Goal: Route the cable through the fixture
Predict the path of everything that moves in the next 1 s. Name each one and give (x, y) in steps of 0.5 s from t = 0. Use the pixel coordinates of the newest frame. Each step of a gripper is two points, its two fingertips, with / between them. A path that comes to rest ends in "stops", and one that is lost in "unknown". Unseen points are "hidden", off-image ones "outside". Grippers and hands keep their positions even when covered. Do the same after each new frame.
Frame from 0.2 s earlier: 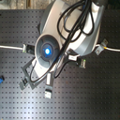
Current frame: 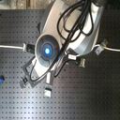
white cable: (60, 52) (60, 51) (60, 49)
robot's right gripper: (55, 57)/(56, 56) (46, 54)/(47, 53) (42, 47)/(42, 46)

